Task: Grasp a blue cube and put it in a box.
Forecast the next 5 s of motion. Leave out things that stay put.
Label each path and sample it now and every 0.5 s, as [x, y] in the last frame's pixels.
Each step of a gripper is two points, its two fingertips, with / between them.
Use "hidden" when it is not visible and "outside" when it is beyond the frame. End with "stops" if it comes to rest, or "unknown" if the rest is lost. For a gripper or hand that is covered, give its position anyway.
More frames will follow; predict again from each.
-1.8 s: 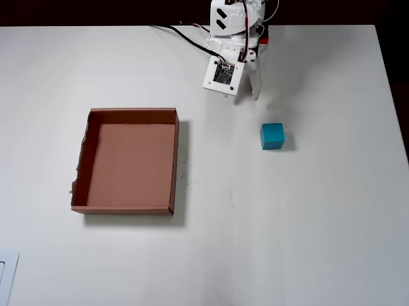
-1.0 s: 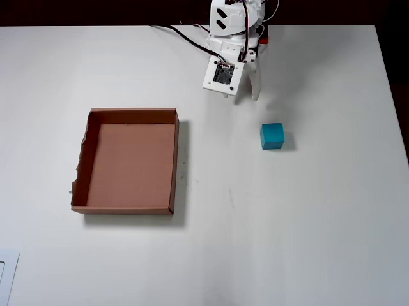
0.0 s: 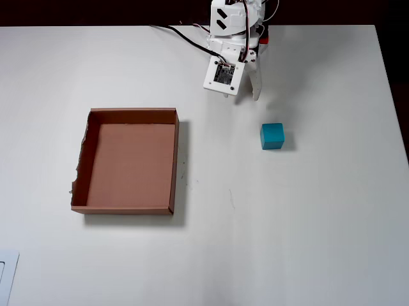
blue cube: [272, 136] [272, 136] [272, 136] [272, 136] [272, 136] hidden hidden hidden hidden hidden [219, 143]
white robot gripper: [226, 97]/[256, 100] [228, 95]/[257, 98] [243, 96]/[273, 98] [259, 109]/[292, 108] [265, 127]/[298, 127] [266, 133]/[297, 133] [267, 136]/[295, 135] [265, 136]/[291, 136] [264, 136]/[287, 136] [262, 135]/[284, 137] [224, 139]/[249, 147]

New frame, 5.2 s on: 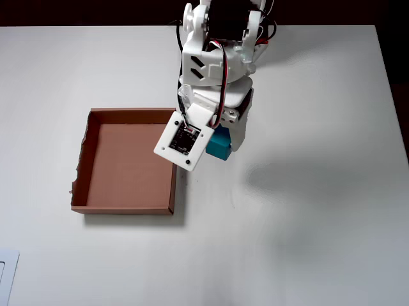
blue cube: [219, 143] [184, 146] [149, 149] [123, 152] [132, 154] stops
white robot gripper: [208, 141]/[235, 151] [175, 143]/[196, 155] [142, 145]/[158, 158] [118, 147]/[129, 163] [125, 151]/[140, 168] [126, 144]/[148, 166] [138, 120]/[163, 143] [173, 104]/[199, 120] [209, 89]/[235, 97] [227, 91]/[251, 95] [230, 97]/[253, 100]

